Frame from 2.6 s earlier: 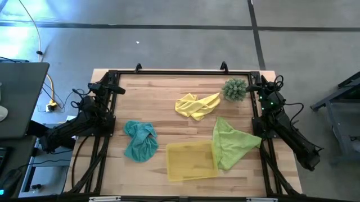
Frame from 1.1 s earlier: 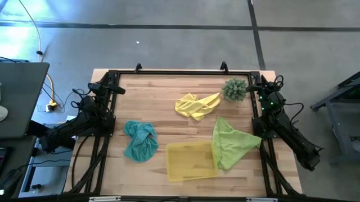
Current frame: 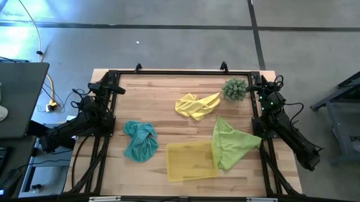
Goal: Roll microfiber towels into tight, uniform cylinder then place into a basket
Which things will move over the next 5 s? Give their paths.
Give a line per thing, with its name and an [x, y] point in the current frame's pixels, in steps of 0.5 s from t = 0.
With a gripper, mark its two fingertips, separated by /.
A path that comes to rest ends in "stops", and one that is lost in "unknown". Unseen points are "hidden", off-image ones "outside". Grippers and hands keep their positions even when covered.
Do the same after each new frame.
teal microfiber towel: [141, 141] [141, 141] [141, 141] [141, 141] [141, 141] [141, 141] [141, 141] [141, 141] [141, 140] [150, 137] [158, 133]
robot's left gripper: [109, 72]/[115, 73] [109, 72]/[114, 73] [116, 73]/[119, 74] [124, 77]/[125, 78] [120, 78]/[120, 82] [137, 73]/[138, 78] [167, 93]/[168, 98] [155, 129]/[156, 135] [140, 130]/[141, 136] [149, 126]/[150, 132] [172, 114]/[174, 120]

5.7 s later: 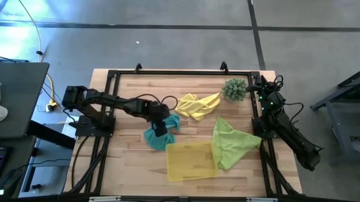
teal microfiber towel: [161, 131] [165, 128] [179, 125] [181, 125] stops
robot's left gripper: [164, 120]/[165, 126] [163, 120]/[165, 125] [179, 121]/[181, 127] [181, 122]/[182, 127] [180, 122]/[182, 127] [181, 121]/[183, 126] stops
robot's right gripper: [257, 75]/[261, 75] [257, 75]/[261, 75] [257, 75]/[261, 75] [257, 75]/[261, 75] [250, 75]/[251, 76] [250, 76]/[251, 76] [252, 73]/[253, 72] [245, 69]/[247, 67] [225, 73]/[227, 71] [209, 88]/[211, 86] [206, 102]/[210, 99]

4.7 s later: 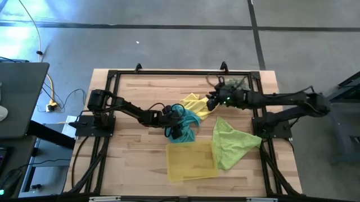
yellow microfiber towel: [201, 104] [201, 105] [202, 111] [215, 125] [229, 139] [231, 142] [235, 142] [237, 147] [240, 152] [241, 157] [239, 158]
green microfiber towel: [232, 144] [232, 144] [232, 144] [235, 152] [241, 166] [242, 169] [243, 169] [245, 171] [247, 173] [249, 175] [249, 176]
robot's right gripper: [206, 96]/[209, 93] [205, 103]/[208, 100] [205, 113]/[208, 110] [221, 131]/[223, 128] [240, 149]/[242, 146] [242, 145]/[243, 140] [227, 126]/[230, 123] [213, 133]/[216, 132] [221, 150]/[224, 148] [231, 166]/[234, 163] [215, 138]/[217, 134]

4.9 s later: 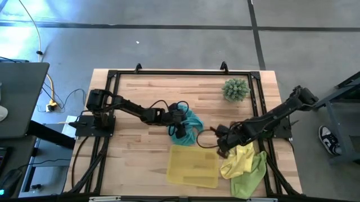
robot's left gripper: [187, 118]/[189, 124] [185, 119]/[187, 125] [185, 120]/[187, 126] [179, 120]/[181, 126] [170, 118]/[171, 124] [170, 121]/[172, 126] [171, 123]/[174, 128] [171, 123]/[173, 128] [170, 125]/[172, 129] [171, 127]/[171, 127] [171, 126]/[171, 126]
robot's right gripper: [219, 142]/[221, 138] [210, 140]/[211, 135] [208, 141]/[209, 136] [208, 141]/[209, 136] [208, 141]/[209, 136] [208, 140]/[209, 135] [208, 139]/[209, 134] [208, 139]/[209, 134] [210, 123]/[212, 119] [200, 128]/[202, 125] [200, 130]/[204, 127]

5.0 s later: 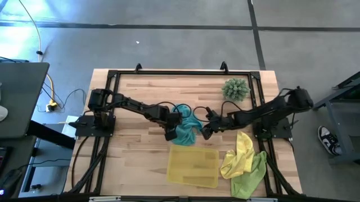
teal microfiber towel: [184, 125] [184, 125] [184, 120] [184, 106] [190, 102] [188, 98] [181, 77] [181, 88] [182, 98] [183, 108] [183, 109]
robot's left gripper: [171, 126]/[171, 126] [171, 125]/[171, 125] [171, 119]/[171, 119] [167, 92]/[167, 92] [172, 95]/[172, 95] [166, 82]/[166, 82] [162, 65]/[162, 65] [168, 101]/[168, 101] [168, 121]/[168, 121] [168, 124]/[168, 124] [168, 127]/[168, 127]
robot's right gripper: [200, 130]/[204, 127] [199, 130]/[201, 128] [199, 123]/[199, 123] [204, 102]/[204, 102] [207, 100]/[207, 100] [210, 85]/[210, 85] [208, 65]/[208, 65] [205, 101]/[205, 101] [204, 117]/[204, 117] [206, 126]/[206, 126] [206, 127]/[206, 126]

